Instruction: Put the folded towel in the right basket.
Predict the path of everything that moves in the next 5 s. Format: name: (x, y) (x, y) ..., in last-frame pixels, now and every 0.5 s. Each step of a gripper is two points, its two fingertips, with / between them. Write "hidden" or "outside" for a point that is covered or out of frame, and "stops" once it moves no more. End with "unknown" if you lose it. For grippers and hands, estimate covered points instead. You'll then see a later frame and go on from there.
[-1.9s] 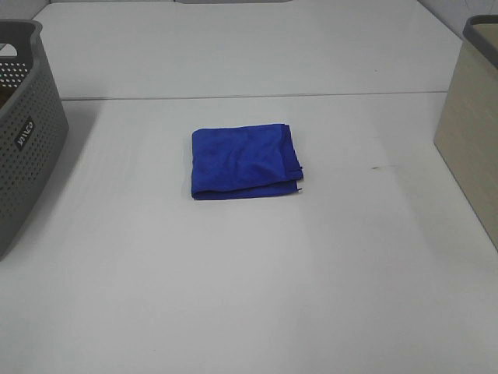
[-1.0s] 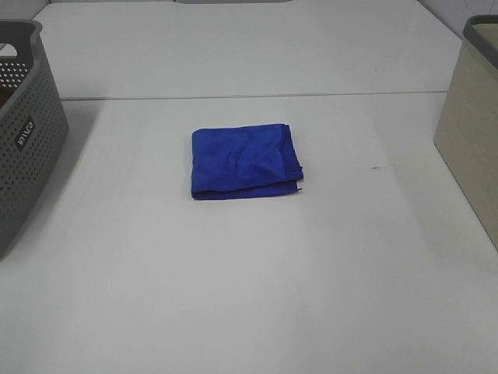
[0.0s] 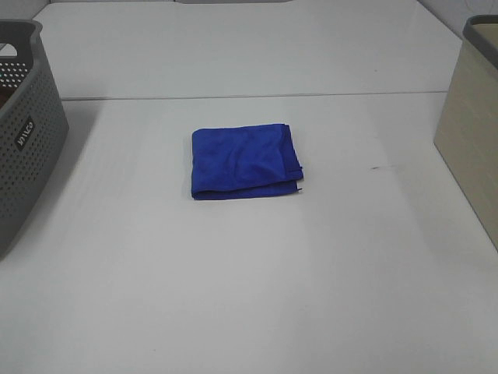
black robot gripper: outside outside outside outside outside outside (406, 48)/(482, 73) (335, 75)/(403, 94) (302, 93)/(364, 109) (284, 113)/(337, 125) (277, 141)/(326, 155)

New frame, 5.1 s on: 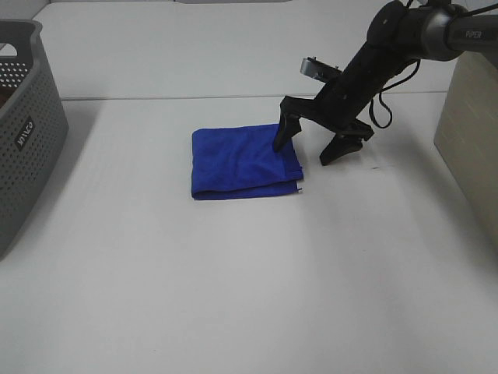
folded blue towel: (245, 161) (207, 164) (183, 160) (210, 118) (337, 22) (492, 6) hidden hidden hidden hidden hidden
black robot gripper: (276, 150)/(324, 164) (235, 164)/(264, 168) (205, 167)/(220, 164) (215, 101)/(227, 99) outside outside outside outside outside outside outside

